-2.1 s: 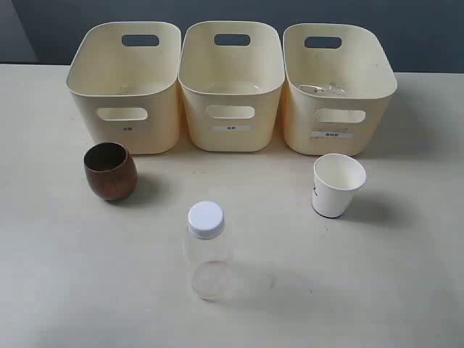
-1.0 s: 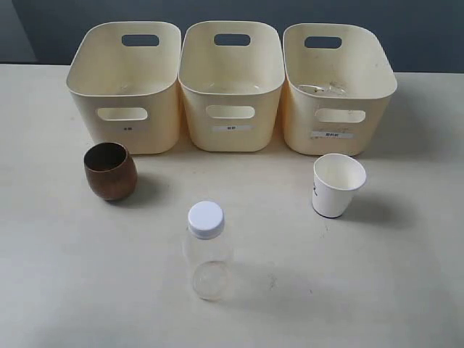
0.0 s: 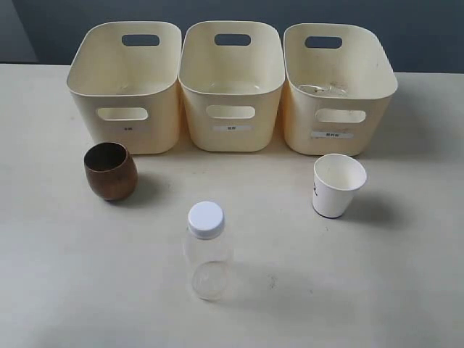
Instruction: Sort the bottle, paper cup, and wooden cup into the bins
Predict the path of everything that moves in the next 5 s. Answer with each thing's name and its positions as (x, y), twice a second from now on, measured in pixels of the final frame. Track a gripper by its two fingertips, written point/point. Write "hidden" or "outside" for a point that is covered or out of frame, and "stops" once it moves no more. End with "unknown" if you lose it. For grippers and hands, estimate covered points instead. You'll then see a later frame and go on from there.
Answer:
black robot gripper: outside outside (359, 73)/(363, 57) (256, 178)/(264, 161) (224, 209)/(260, 162) (203, 238)/(244, 183) (197, 228)/(240, 174) (199, 227)/(241, 173) (194, 228)/(236, 175) (184, 232)/(225, 178) (176, 234)/(216, 181)

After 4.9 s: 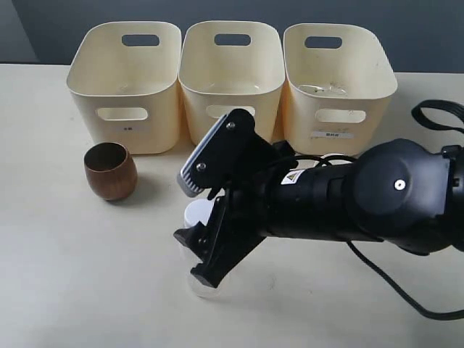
clear plastic bottle with white cap: (203, 249) (205, 247) (209, 240) (238, 169) (296, 39) (313, 25) (330, 11) (337, 21) (327, 63) (309, 77) (314, 79)
black robot gripper: (175, 235)/(216, 181) (180, 226)/(211, 187) (186, 213)/(206, 193) (224, 141)/(244, 126) (299, 17)/(320, 6) outside outside outside (308, 8)/(327, 16) (313, 18)/(333, 28) (330, 70)/(350, 83)

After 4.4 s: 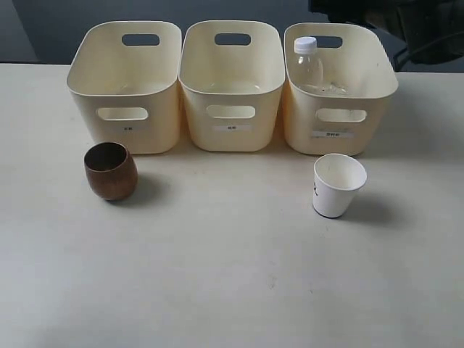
clear plastic bottle with white cap: (308, 77) (313, 78) (319, 80) stops
white paper cup: (338, 186) (338, 186) (338, 186) (338, 186) (338, 186) (338, 186) (338, 186) (338, 186) (338, 186) (341, 190) (305, 150)
black robot gripper: (310, 7)/(330, 17) (326, 59)/(347, 72) (343, 112)/(364, 127) (352, 146)/(373, 163) (344, 160)/(365, 179) (339, 167)/(360, 186) (337, 161)/(357, 181) (334, 156)/(354, 176) (329, 166)/(352, 185) (327, 168)/(340, 177) (304, 124)/(314, 135)

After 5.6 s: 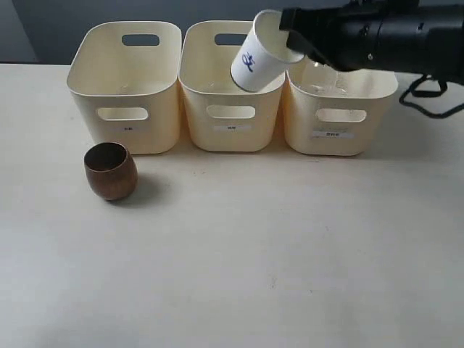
white paper cup: (265, 51) (254, 33) (233, 72) (226, 111) (229, 117) hidden hidden hidden hidden hidden hidden
black robot gripper: (281, 21)/(289, 39) (267, 7)/(276, 22) (244, 7)/(257, 25) (183, 44)/(206, 58) (124, 93)/(155, 105) (104, 128)/(135, 143) (81, 136)/(111, 153) (73, 118)/(93, 137) (86, 125)/(112, 145) (92, 128)/(121, 149) (85, 125)/(109, 148)

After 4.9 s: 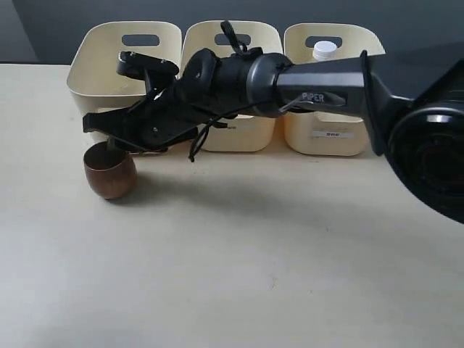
brown wooden cup: (110, 170) (107, 175) (104, 180) (92, 149) (71, 67) (100, 20) (115, 47) (124, 80) (120, 88) stops
black robot gripper: (84, 123)/(109, 146) (87, 134)/(106, 154) (90, 144)/(103, 161) (83, 118)/(93, 134) (64, 38)/(76, 57) (100, 6)/(111, 15) (109, 24)/(120, 39) (109, 31)/(130, 52) (106, 34)/(138, 61) (120, 8)/(162, 40) outside

